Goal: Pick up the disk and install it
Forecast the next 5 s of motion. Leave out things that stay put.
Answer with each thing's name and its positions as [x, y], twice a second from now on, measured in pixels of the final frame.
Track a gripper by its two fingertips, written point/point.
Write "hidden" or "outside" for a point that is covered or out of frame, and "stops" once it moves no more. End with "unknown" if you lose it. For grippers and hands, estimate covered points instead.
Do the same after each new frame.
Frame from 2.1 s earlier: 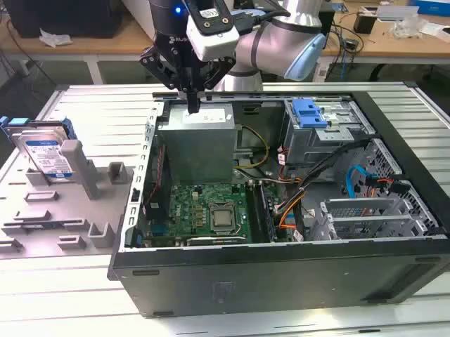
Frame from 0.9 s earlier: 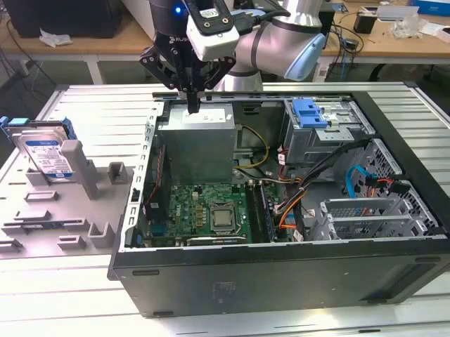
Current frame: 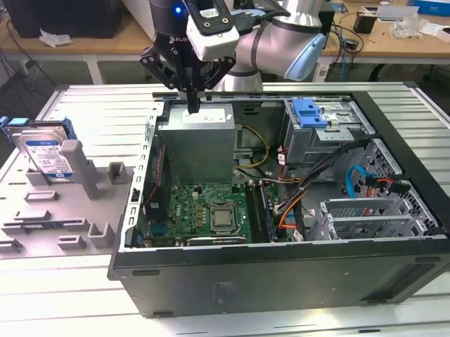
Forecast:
gripper: [195, 110]/[195, 110] [195, 110]/[194, 110] [184, 109]/[183, 109] [169, 109]/[169, 109] [149, 109]/[149, 109] [133, 109]/[133, 109] [116, 109]/[115, 109] [98, 109]/[98, 109] [84, 109]/[84, 109] [71, 109]/[71, 109] [59, 109]/[58, 109]

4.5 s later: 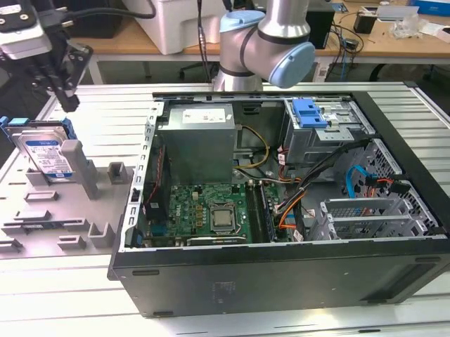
gripper: [71, 109]/[71, 109] [59, 109]/[58, 109] [43, 109]/[43, 109] [29, 109]/[28, 109] [19, 109]/[19, 109] [9, 109]/[9, 109] [4, 108]/[3, 108] [9, 101]/[9, 101] [12, 97]/[12, 97] stops

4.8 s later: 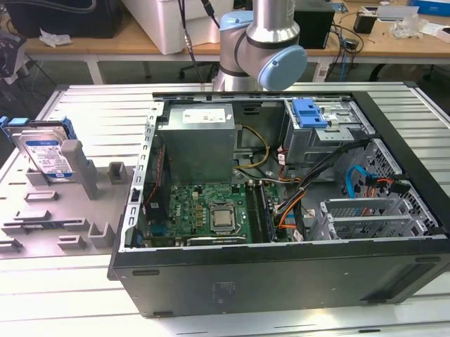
gripper: [13, 96]/[12, 96] [13, 96]/[13, 96] [13, 96]/[13, 96] [13, 96]/[13, 96] [13, 95]/[12, 95] [9, 95]/[9, 95] [7, 96]/[6, 96] stops

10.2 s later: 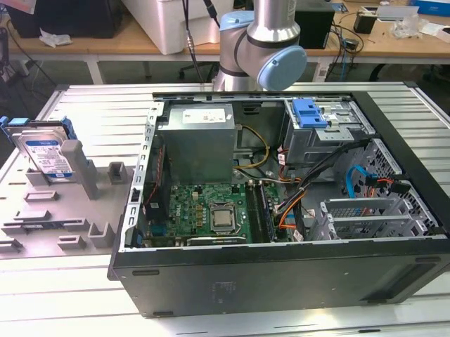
gripper: [1, 99]/[1, 99] [1, 99]/[1, 99] [1, 99]/[1, 99] [3, 97]/outside [7, 92]/outside [7, 90]/outside [8, 91]/outside [10, 92]/outside [11, 92]/outside [10, 94]/outside [12, 97]/outside

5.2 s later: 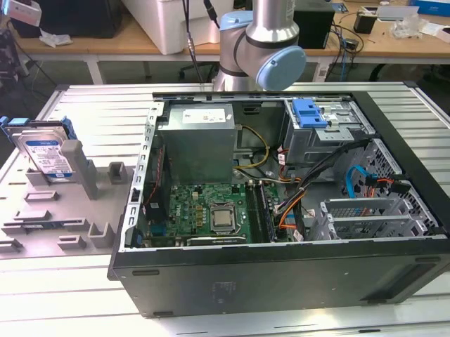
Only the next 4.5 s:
gripper: [12, 98]/outside [13, 99]/[1, 116] [14, 103]/[3, 119] [15, 107]/[5, 123] [17, 110]/[7, 127] [17, 112]/[8, 128] [18, 114]/[10, 130] [19, 117]/[12, 134] stops

